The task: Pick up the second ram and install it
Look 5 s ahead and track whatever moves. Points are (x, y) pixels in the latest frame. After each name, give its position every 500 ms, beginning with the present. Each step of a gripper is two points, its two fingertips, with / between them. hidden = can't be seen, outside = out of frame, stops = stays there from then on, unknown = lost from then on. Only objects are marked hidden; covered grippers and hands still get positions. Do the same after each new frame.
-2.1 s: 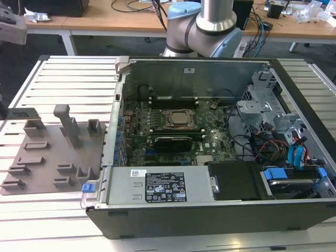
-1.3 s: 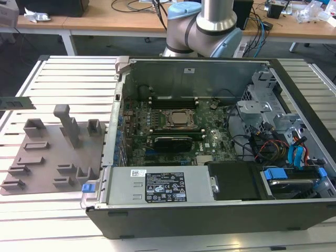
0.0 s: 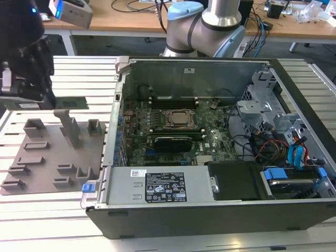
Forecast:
green RAM stick: (45, 103) (69, 103) (91, 103) (109, 103) (127, 103) (148, 103) (169, 103) (179, 101) (180, 98) (195, 102) (201, 106)
gripper: (55, 105)/(54, 107) (75, 105)/(74, 107) (98, 105)/(97, 107) (117, 105)/(116, 107) (136, 105)/(136, 106) (157, 105)/(157, 106) (176, 104)/(176, 106) (182, 104)/(182, 106) (183, 100)/(184, 102) (198, 103)/(198, 105) (204, 107)/(204, 108)

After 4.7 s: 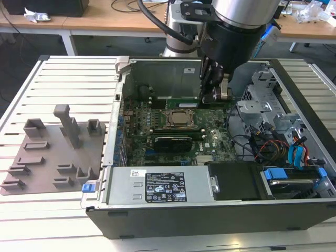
green RAM stick: (201, 104) (202, 107) (201, 109) (199, 110) (197, 111) (196, 112) (196, 112) (194, 118) (191, 123) (187, 124) (185, 125)
gripper: (201, 105)/(201, 106) (205, 109)/(205, 111) (200, 110)/(200, 112) (198, 113)/(198, 114) (198, 113)/(198, 114) (198, 113)/(198, 114) (197, 113)/(198, 115) (196, 117)/(196, 119) (194, 123)/(194, 124) (191, 124)/(191, 125) (187, 123)/(188, 125)

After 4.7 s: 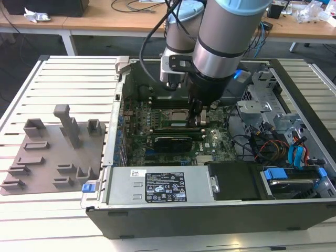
green RAM stick: (186, 124) (184, 125) (182, 125) (181, 125) (179, 125) (178, 125) stops
gripper: (189, 125)/(189, 126) (187, 121)/(187, 122) (184, 120)/(184, 121) (180, 123)/(180, 124) (179, 125)/(179, 126) (179, 126)/(179, 127) stops

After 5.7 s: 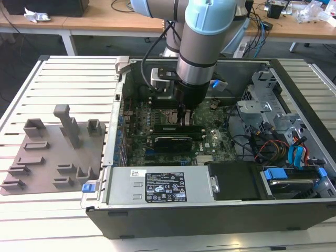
gripper: (179, 129)/(179, 131) (179, 131)/(179, 132) (179, 129)/(179, 132) (180, 119)/(180, 119) (180, 116)/(180, 116) (182, 116)/(182, 116) (196, 121)/(196, 121) (199, 126)/(199, 126) (200, 123)/(200, 123) (200, 127)/(200, 127) (200, 126)/(200, 126)

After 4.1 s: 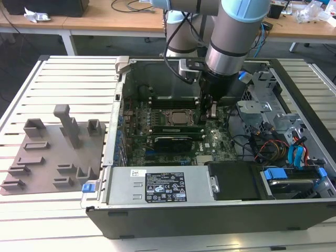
gripper: (200, 124)/(200, 124) (200, 127)/(200, 127) (200, 125)/(200, 125) (184, 126)/(184, 126) (171, 126)/(171, 126) (167, 127)/(167, 128) (166, 128)/(166, 128) (167, 127)/(167, 127) (159, 127)/(159, 127) stops

